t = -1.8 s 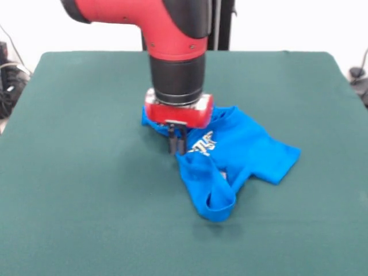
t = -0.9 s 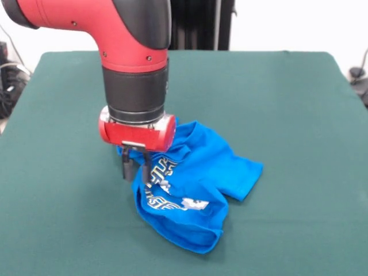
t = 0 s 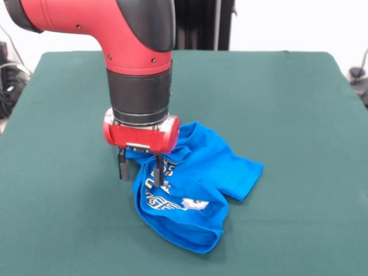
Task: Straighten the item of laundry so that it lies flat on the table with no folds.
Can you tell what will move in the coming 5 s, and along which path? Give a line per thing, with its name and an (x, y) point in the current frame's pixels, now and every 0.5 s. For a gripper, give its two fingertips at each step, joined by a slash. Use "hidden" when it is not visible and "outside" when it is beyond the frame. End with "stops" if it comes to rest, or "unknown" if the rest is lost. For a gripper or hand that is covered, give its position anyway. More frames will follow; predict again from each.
gripper: (155, 186)/(130, 181) (159, 178)/(134, 174) (186, 168)/(158, 164) (228, 164)/(199, 161) (258, 161)/(229, 159) (273, 163)/(244, 162) (266, 171)/(240, 170) (256, 181)/(233, 179) (256, 183)/(233, 181) (242, 186)/(242, 186) (242, 185)/(242, 185)

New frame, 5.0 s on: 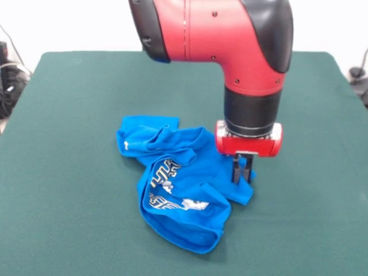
blue T-shirt: (186, 182) (208, 167) (234, 158) (238, 158) (239, 155) (240, 148) (238, 146) (240, 143) (252, 137) (274, 133) (274, 134)
gripper: (242, 185)/(242, 185) (264, 158)/(264, 158) (307, 132)/(307, 132) (312, 128)/(312, 128) (311, 126)/(311, 126) (298, 98)/(298, 98) (278, 99)/(278, 99) (278, 97)/(278, 97) (305, 93)/(305, 93) (335, 99)/(328, 99) (340, 101)/(319, 100)

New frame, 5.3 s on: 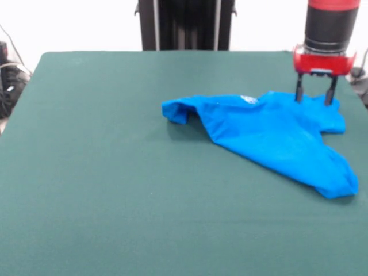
gripper: (331, 104)/(309, 102) (299, 108)/(276, 104) (282, 120)/(258, 115) (262, 122)/(240, 117) (226, 114)/(205, 109) (212, 116)/(191, 111) (222, 116)/(202, 111) (235, 117)/(214, 113) (235, 120)/(216, 116) (231, 121)/(227, 120) (232, 119)/(232, 119)

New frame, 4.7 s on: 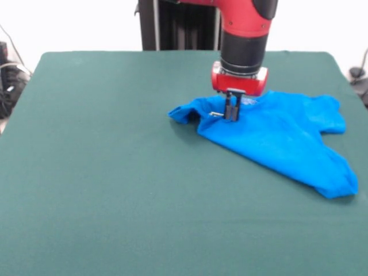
blue T-shirt: (274, 134) (273, 134) (272, 134) (269, 137) (256, 144) (251, 147) stops
gripper: (232, 120)/(232, 120) (230, 118)/(230, 118) (220, 121)/(220, 121) (207, 139)/(207, 139) (179, 169)/(179, 169) (177, 191)/(177, 191) (179, 194)/(172, 192) (183, 194)/(161, 186) (182, 170)/(157, 162) (198, 135)/(172, 129) (201, 121)/(176, 115)

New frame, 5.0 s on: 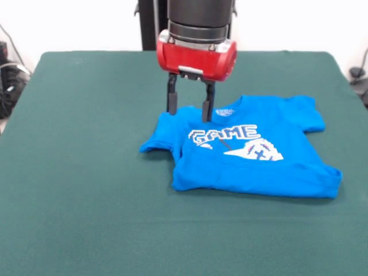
gripper: (201, 121)/(176, 114) (202, 124)/(178, 118) (200, 142)/(176, 135) (201, 150)/(179, 144) (207, 152)/(186, 146) (214, 148)/(194, 143) (215, 149)/(195, 143) (214, 149)/(194, 143) stops

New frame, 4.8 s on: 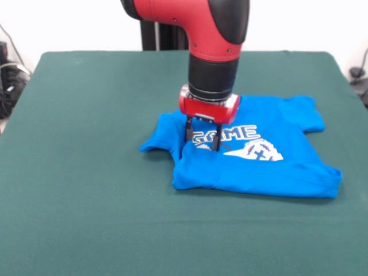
blue T-shirt: (249, 148) (248, 149) (247, 151) (244, 157) (241, 161) (240, 162) (240, 162) (239, 166) (234, 180) (233, 186) (230, 190)
gripper: (212, 150)/(193, 145) (213, 151)/(193, 145) (213, 155)/(193, 149) (212, 165)/(192, 159) (210, 173)/(189, 166) (209, 175)/(188, 169) (209, 175)/(188, 169) (209, 178)/(187, 172) (209, 196)/(186, 189) (209, 209)/(185, 202) (208, 210)/(184, 203)

